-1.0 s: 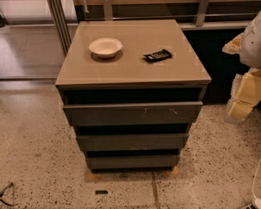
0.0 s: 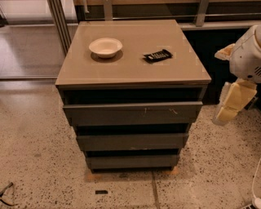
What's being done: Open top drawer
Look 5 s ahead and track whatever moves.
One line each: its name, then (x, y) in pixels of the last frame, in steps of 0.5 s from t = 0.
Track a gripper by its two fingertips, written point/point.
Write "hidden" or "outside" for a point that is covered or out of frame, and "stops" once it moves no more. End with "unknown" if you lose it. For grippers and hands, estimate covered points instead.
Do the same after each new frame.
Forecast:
robot gripper: (215, 56)/(218, 123) (195, 65)/(195, 125) (179, 76)/(182, 128) (167, 85)/(171, 132) (159, 94)/(164, 137) (158, 95)/(164, 137) (158, 95)/(163, 137) (158, 96)/(162, 136) (158, 97)/(161, 135) (159, 99)/(162, 136) (159, 100)/(163, 138)

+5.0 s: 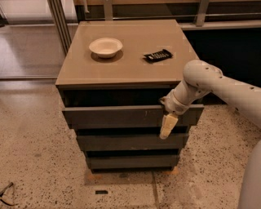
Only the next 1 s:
grey top drawer: (133, 114) (133, 118) (133, 125)
robot gripper: (159, 100)/(163, 138) (160, 106)/(165, 145) (161, 113)/(166, 153)

